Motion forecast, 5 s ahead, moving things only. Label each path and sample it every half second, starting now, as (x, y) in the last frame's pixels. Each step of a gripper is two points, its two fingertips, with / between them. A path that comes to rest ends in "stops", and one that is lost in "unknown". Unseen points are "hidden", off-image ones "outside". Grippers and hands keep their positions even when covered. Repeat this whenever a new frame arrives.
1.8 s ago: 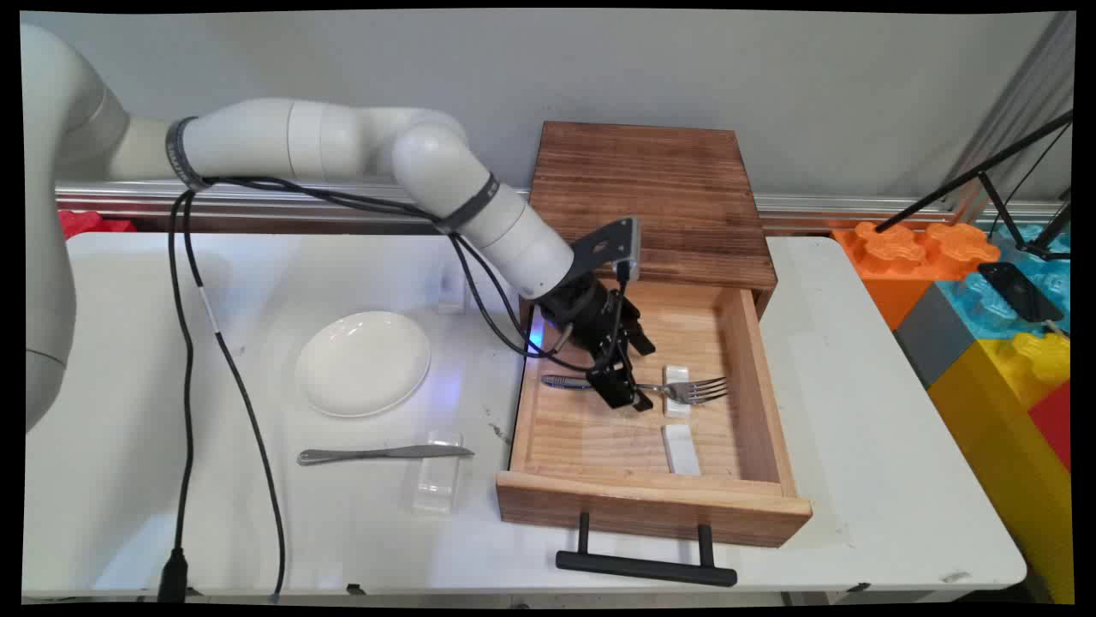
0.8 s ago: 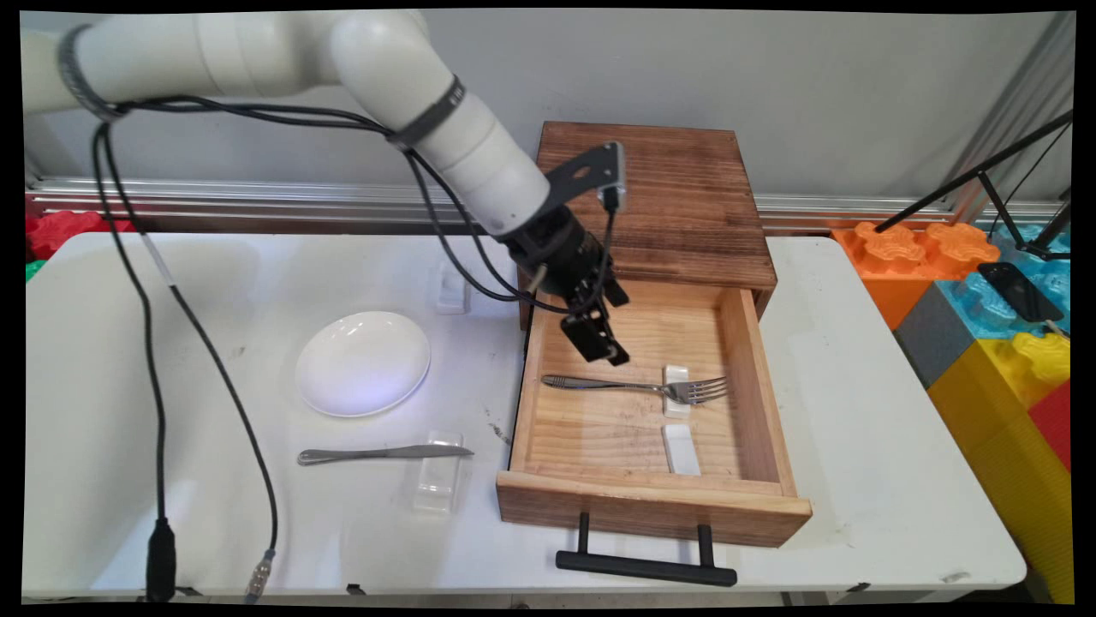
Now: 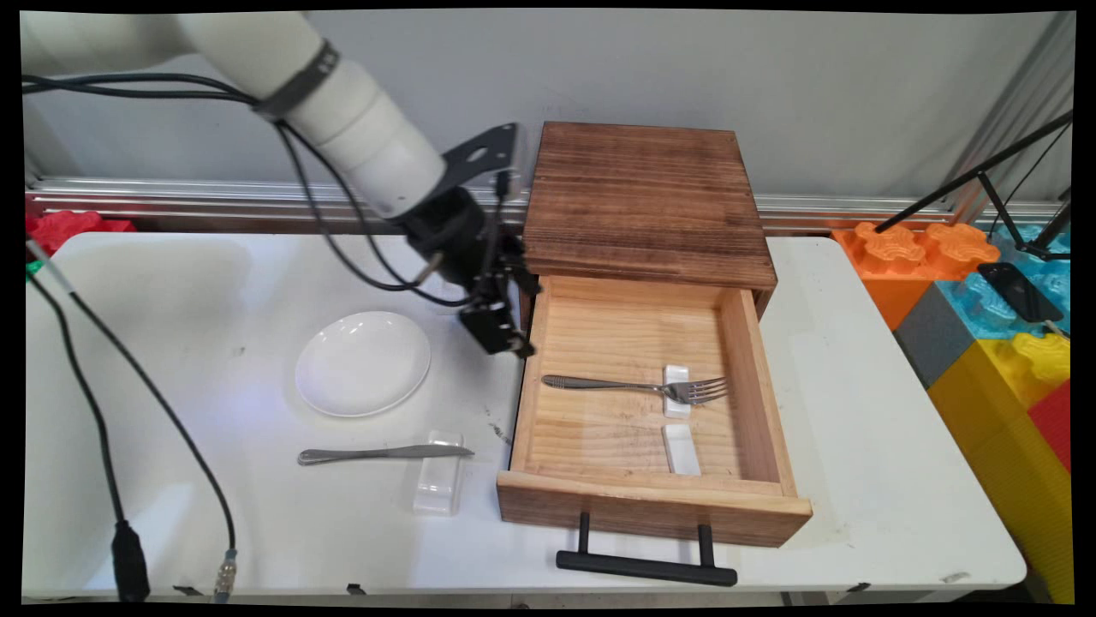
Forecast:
black robot gripper: (528, 353)/(534, 290) (485, 385)/(495, 321) (443, 416)/(455, 352) (403, 446)/(417, 381) (393, 457)/(406, 391) (382, 468)/(396, 401) (376, 481)/(391, 413) (368, 492)/(386, 424) (367, 496)/(385, 428) (372, 493)/(387, 435) (376, 482)/(387, 450)

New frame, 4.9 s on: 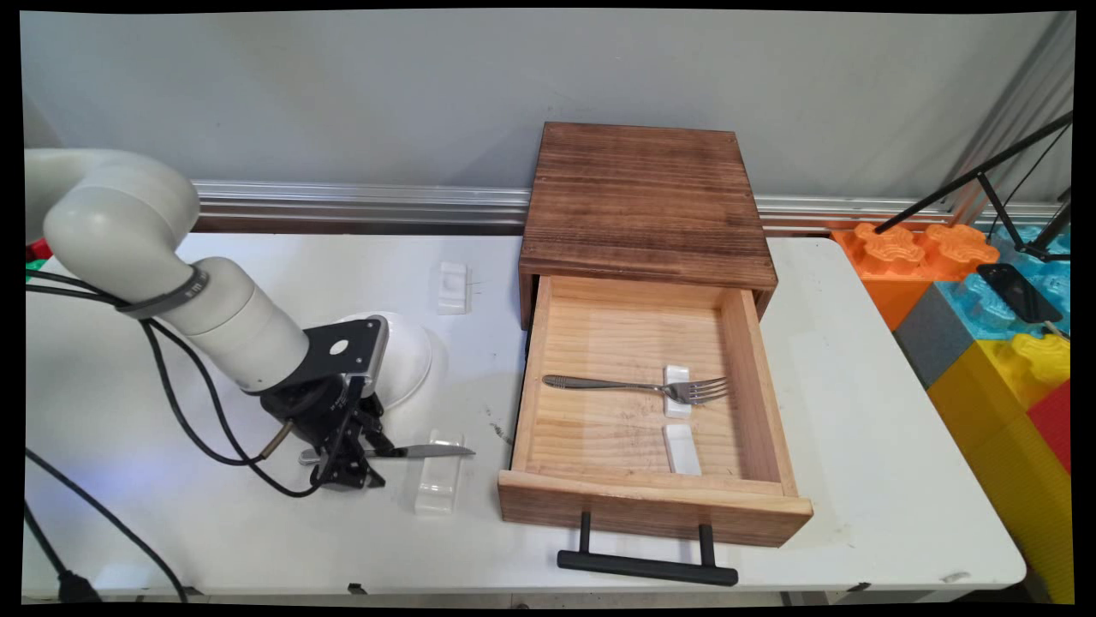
silver table knife: (385, 452) (378, 447) (371, 441) (362, 429) (359, 387) (404, 351) (496, 334) (602, 338) (676, 356) (696, 383) (691, 405)
black robot gripper: (377, 483)/(389, 451) (368, 470)/(378, 445) (360, 458)/(367, 440) (350, 440)/(355, 428) (347, 399)/(353, 387) (391, 365)/(395, 353) (478, 350)/(480, 338) (581, 354)/(582, 342) (655, 372)/(656, 360) (680, 396)/(680, 384) (676, 417)/(676, 405)

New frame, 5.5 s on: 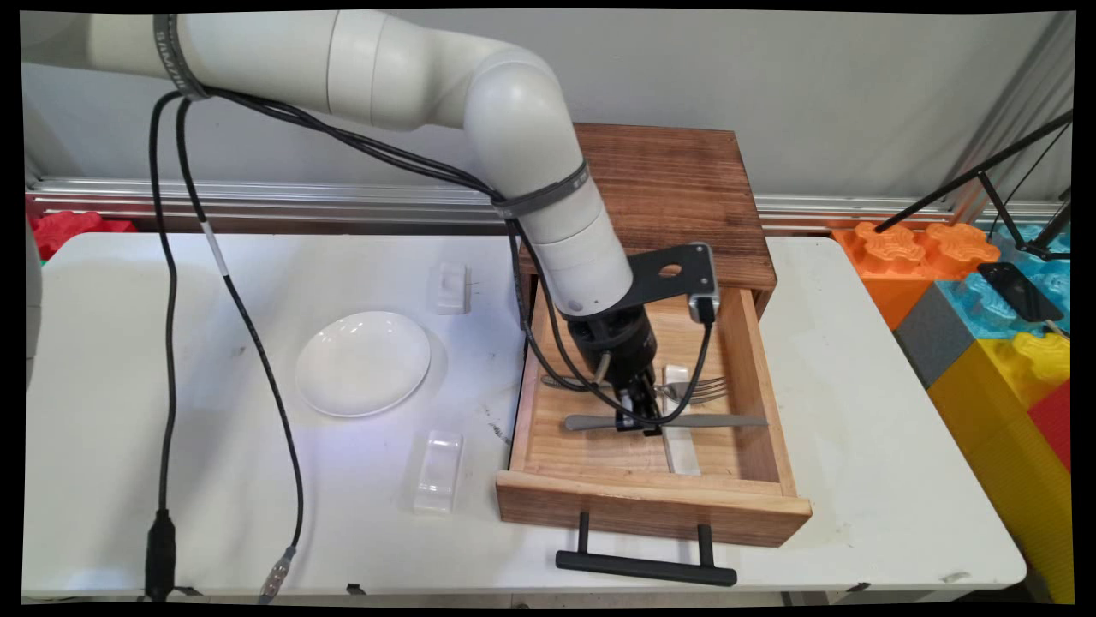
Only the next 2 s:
silver table knife: (664, 422) (652, 430) (651, 437) (649, 444) (646, 452)
black robot gripper: (652, 432)/(652, 420) (638, 440)/(638, 428) (638, 447)/(638, 435) (638, 455)/(639, 433) (637, 464)/(639, 420)

